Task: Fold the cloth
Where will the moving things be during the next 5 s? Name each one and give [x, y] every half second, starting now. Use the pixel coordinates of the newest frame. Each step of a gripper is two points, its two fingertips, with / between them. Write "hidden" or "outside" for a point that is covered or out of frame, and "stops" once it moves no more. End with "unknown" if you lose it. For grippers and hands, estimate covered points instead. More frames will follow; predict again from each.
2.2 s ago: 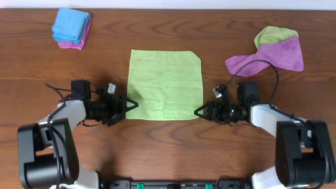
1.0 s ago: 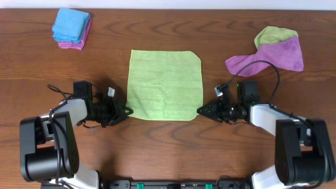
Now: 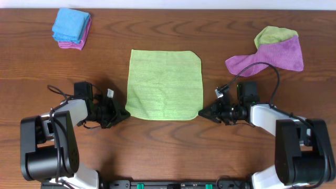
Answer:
green square cloth: [165, 86] [164, 83] [165, 76] [165, 67] [165, 63] [165, 62] [165, 62] [165, 62] [165, 64] [165, 66] [165, 68]
robot's left gripper: [129, 115]/[129, 115] [127, 106]/[127, 106] [129, 84]/[129, 84] [129, 52]/[129, 52] [134, 42]/[134, 42] [128, 57]/[129, 57] [116, 63]/[130, 57] [125, 45]/[125, 45] [134, 51]/[134, 51] [134, 60]/[135, 60] [132, 71]/[133, 71]
robot's right gripper: [199, 114]/[199, 114] [198, 108]/[198, 108] [200, 93]/[200, 93] [202, 62]/[202, 62] [203, 47]/[203, 47] [202, 63]/[202, 63] [199, 62]/[204, 65] [206, 52]/[206, 52] [199, 55]/[199, 55] [197, 65]/[197, 65] [196, 64]/[197, 64]

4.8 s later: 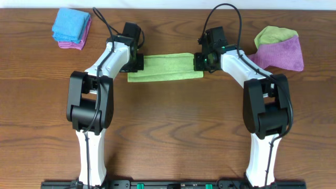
green square cloth: [165, 68] [165, 69] [165, 69] [165, 69] [165, 69] [171, 68] [180, 67] [176, 67] [169, 67] [166, 66] [165, 66]
robot's left gripper: [132, 70]/[133, 70] [132, 71]/[133, 71] [132, 71]/[133, 71] [132, 71]/[133, 71] [132, 71]/[133, 71] [133, 71]/[133, 71] [127, 40]/[127, 40] [104, 46]/[105, 46] [108, 57]/[109, 57] stops
robot's right gripper: [197, 65]/[197, 65] [190, 61]/[202, 61] [223, 44]/[233, 48] [196, 62]/[205, 66] [193, 61]/[201, 67] [194, 69]/[194, 69] [209, 60]/[209, 60] [191, 60]/[191, 60] [169, 67]/[169, 67] [160, 63]/[160, 63] [156, 68]/[158, 68]

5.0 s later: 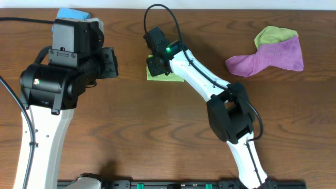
green square cloth: [165, 66] [165, 67] [165, 67] [165, 67] [165, 67] [164, 67] [162, 68] [162, 70] [148, 37] [78, 4] [64, 1]
robot's left gripper: [109, 58]/[109, 58] [107, 53]/[108, 53] [96, 58]/[120, 50] [130, 73]/[143, 62] [141, 73]/[153, 62] [143, 74]/[155, 62] [146, 72]/[159, 61] [151, 75]/[158, 68] [146, 48]/[146, 47] outside outside
robot's right gripper: [156, 68]/[158, 68] [136, 71]/[148, 68] [174, 47]/[174, 47] [188, 58]/[188, 58] [191, 63]/[191, 63] [189, 62]/[189, 62] [183, 63]/[183, 63] [176, 67]/[176, 67] [192, 67]/[192, 67] [196, 53]/[196, 53] [196, 52]/[196, 52]

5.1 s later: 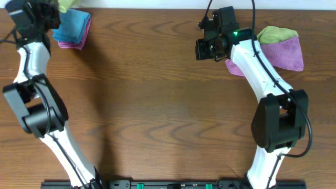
green square cloth: [66, 2] [72, 6] [70, 12] [71, 18] [71, 20] stops
robot's left gripper: [56, 0]/outside [65, 5]/[65, 4] [63, 14]/[63, 13] [63, 30]/[62, 9] [61, 45]/[61, 24] [55, 49]/[75, 34] [88, 63]/[117, 65] [97, 83]/[123, 84] [93, 88]/[120, 88] [82, 88]/[111, 93] [85, 110]/[112, 114]
robot's right gripper: [196, 52]/[196, 52] [197, 55]/[197, 55] [197, 55]/[197, 55] [197, 55]/[197, 55] [197, 56]/[197, 56] [201, 53]/[226, 49] [236, 82]/[269, 75] [235, 101]/[266, 96] stops

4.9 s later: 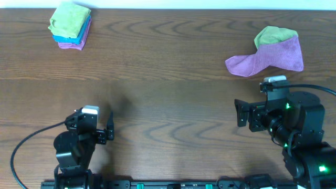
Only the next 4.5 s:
robot's left gripper: [84, 109]/[111, 112] [90, 113]/[116, 118] [80, 114]/[107, 114] [73, 116]/[101, 114] stops
robot's right gripper: [235, 101]/[267, 96] [235, 101]/[267, 97] [235, 101]/[267, 97] [235, 101]/[267, 97] [235, 101]/[267, 97] [241, 115]/[273, 110] [233, 129]/[261, 125] [229, 133]/[255, 129] stops

